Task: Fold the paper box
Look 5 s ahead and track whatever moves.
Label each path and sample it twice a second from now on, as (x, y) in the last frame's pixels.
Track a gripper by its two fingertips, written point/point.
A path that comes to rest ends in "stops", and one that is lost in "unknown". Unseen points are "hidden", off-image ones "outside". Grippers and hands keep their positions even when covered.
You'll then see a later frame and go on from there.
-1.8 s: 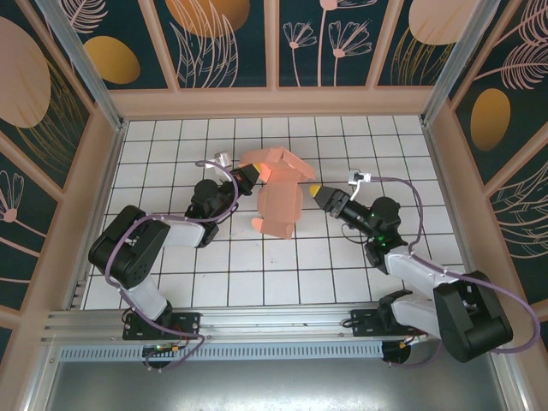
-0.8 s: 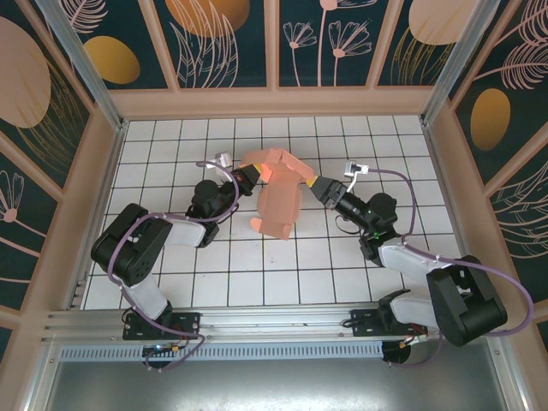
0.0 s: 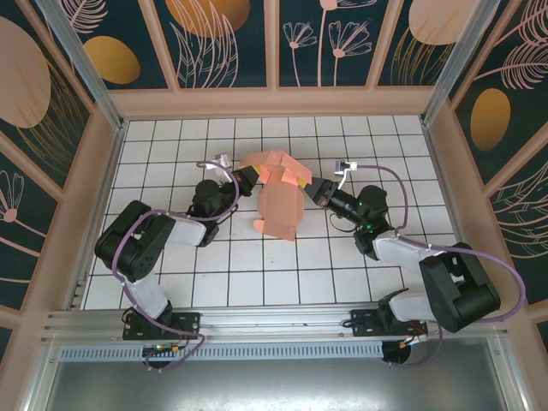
pink paper box: (278, 192) (278, 193) (273, 186) (266, 183) (258, 185) (256, 185) (256, 185) (256, 186) (256, 190) (262, 195) (262, 197)
robot's left gripper: (257, 166)/(257, 166) (257, 167)/(257, 167) (249, 166)/(249, 166) (236, 169)/(236, 169) (224, 175)/(225, 175) (222, 175)/(222, 174) (222, 174)/(222, 174) (222, 174)/(223, 174) (224, 178)/(224, 177) (233, 176)/(234, 176) (234, 176)/(235, 176)
robot's right gripper: (300, 179)/(300, 179) (300, 181)/(300, 181) (306, 177)/(311, 179) (284, 164)/(293, 163) (237, 146)/(251, 144) (242, 155)/(256, 154) (248, 155)/(248, 155) (247, 154)/(249, 154) (283, 139)/(296, 138) (288, 154)/(297, 150) (271, 171)/(277, 165)

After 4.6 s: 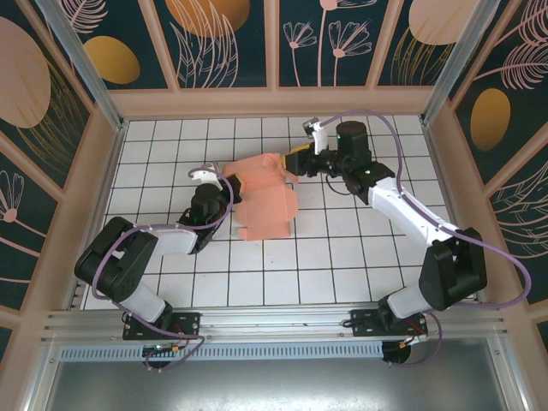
robot's right gripper: (283, 158)/(291, 153) (269, 174)/(276, 168) (267, 182)/(273, 176) (267, 176)/(272, 171) (266, 169)/(270, 164) (265, 163)/(269, 159) (263, 163)/(269, 158) (278, 165)/(288, 155) (276, 176)/(284, 166) (276, 178)/(283, 169) (272, 171)/(279, 163)

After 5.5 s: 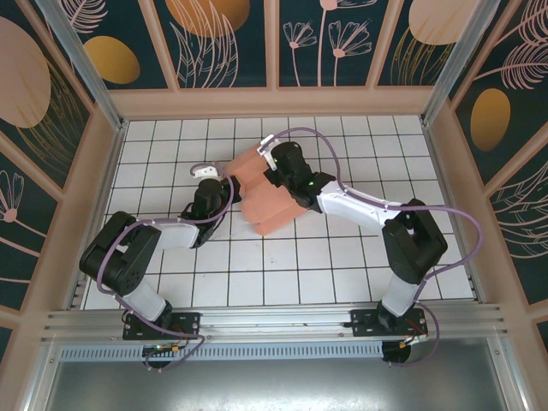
pink paper box: (265, 188) (265, 188) (266, 187) (267, 192) (267, 196) (268, 194) (268, 193) (263, 199) (243, 230) (237, 239) (239, 235)
robot's left gripper: (234, 178)/(235, 178) (235, 179)/(235, 179) (235, 180)/(235, 179) (236, 179)/(237, 179) (240, 179)/(241, 179) (242, 178)/(242, 178) (234, 177)/(234, 177) (236, 172)/(236, 171) (225, 210)/(225, 210) (219, 211)/(234, 217) (215, 181)/(241, 187)
robot's right gripper: (274, 159)/(276, 157) (272, 159)/(277, 156) (274, 155)/(274, 154) (274, 151)/(275, 151) (259, 167)/(277, 155) (268, 169)/(289, 154) (294, 153)/(317, 146) (299, 160)/(321, 154) (313, 165)/(335, 160) (318, 167)/(339, 162) (297, 179)/(316, 171)

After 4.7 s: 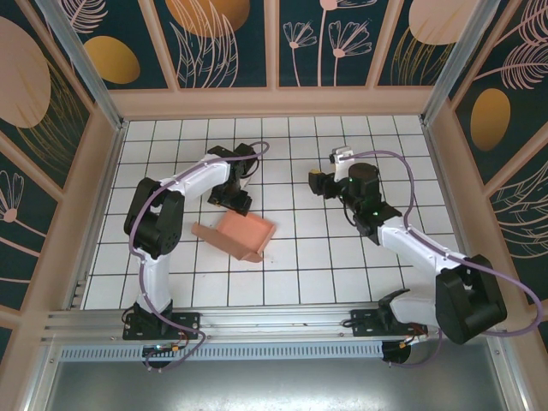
pink paper box: (237, 237) (239, 234) (242, 231) (244, 228) (243, 228) (239, 227) (231, 223) (239, 195) (257, 191) (275, 186) (282, 184)
robot's left gripper: (220, 206)/(239, 213) (193, 167)/(224, 168) (163, 180)/(195, 172) (168, 172)/(199, 163) (168, 169)/(199, 161) (154, 180)/(186, 171) (150, 184)/(183, 175) (152, 188)/(184, 179) (160, 188)/(191, 180) (169, 186)/(199, 179) (203, 184)/(225, 182)
robot's right gripper: (313, 171)/(333, 165) (276, 188)/(293, 178) (248, 205)/(263, 194) (270, 199)/(288, 192) (279, 204)/(293, 192) (241, 209)/(244, 191) (241, 207)/(241, 203) (271, 195)/(272, 193) (306, 195)/(310, 195) (302, 190)/(319, 190) (311, 177)/(326, 177)

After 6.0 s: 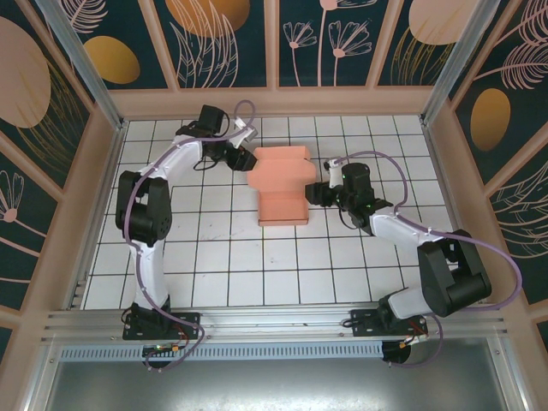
pink paper box: (282, 184) (280, 187) (278, 190) (277, 192) stops
robot's left gripper: (250, 159)/(256, 164) (253, 167)/(255, 169) (252, 172)/(252, 172) (250, 177)/(250, 177) stops
robot's right gripper: (307, 187)/(322, 184) (308, 189)/(322, 186) (308, 189)/(322, 186) (310, 186)/(325, 182) (309, 178)/(322, 169) (296, 178)/(310, 168) (304, 190)/(307, 187) (305, 192)/(311, 186) (303, 185)/(309, 179) (303, 190)/(307, 186) (305, 190)/(308, 188)

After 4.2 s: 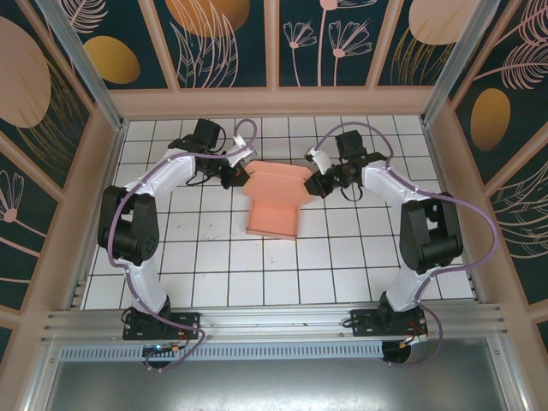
pink paper box: (277, 197) (276, 198) (278, 194) (278, 187) (283, 177) (283, 178) (283, 181) (282, 186) (282, 190) stops
robot's left gripper: (250, 179)/(250, 179) (250, 180)/(250, 180) (250, 180)/(250, 180) (250, 170)/(250, 170) (256, 162)/(256, 162) (257, 161)/(257, 161) (259, 169)/(259, 169) (260, 173)/(260, 173) (260, 180)/(260, 180) stops
robot's right gripper: (304, 188)/(306, 186) (304, 189)/(307, 187) (307, 190)/(307, 190) (309, 179)/(309, 179) (310, 169)/(311, 169) (308, 165)/(308, 165) (307, 173)/(307, 173) (308, 180)/(308, 180) (307, 186)/(309, 186) (304, 191)/(320, 188) (307, 162)/(325, 162)

